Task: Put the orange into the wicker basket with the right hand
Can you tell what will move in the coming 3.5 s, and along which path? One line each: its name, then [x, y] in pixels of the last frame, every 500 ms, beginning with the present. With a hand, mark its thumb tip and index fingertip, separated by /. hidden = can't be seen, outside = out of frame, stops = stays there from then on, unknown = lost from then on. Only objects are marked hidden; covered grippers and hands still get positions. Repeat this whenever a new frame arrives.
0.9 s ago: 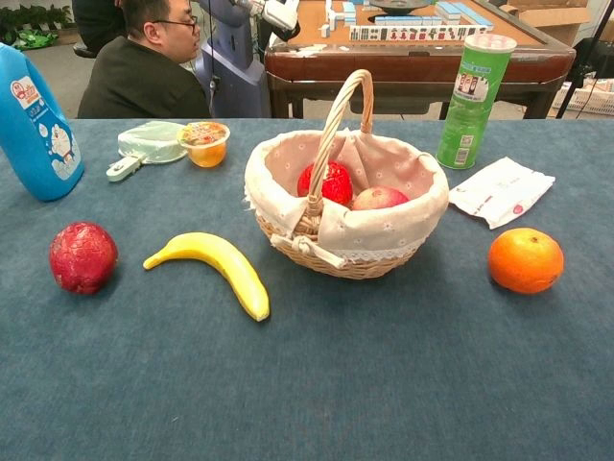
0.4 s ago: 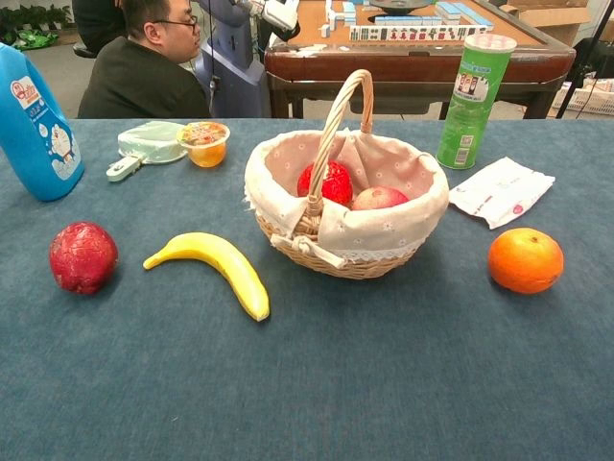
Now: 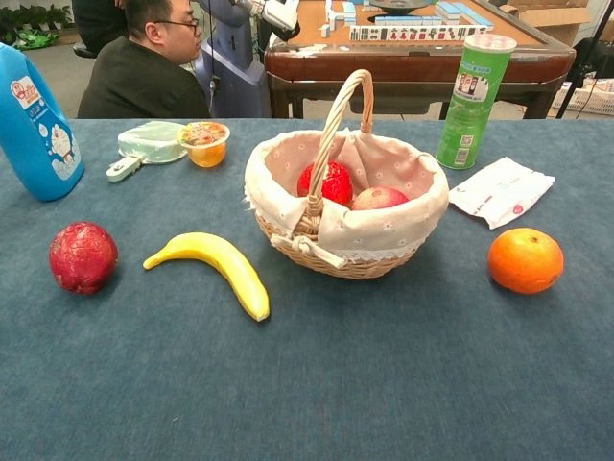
orange: [526, 260] [526, 260] [526, 260] [527, 247] [506, 157] [442, 151] [381, 184] [378, 206]
right robot hand: outside [612, 257]/[573, 166] [584, 288]/[519, 203] [561, 269]/[508, 210] [535, 179]/[489, 122] [476, 165]/[433, 102] [470, 162]/[423, 71] [553, 158]/[502, 61]

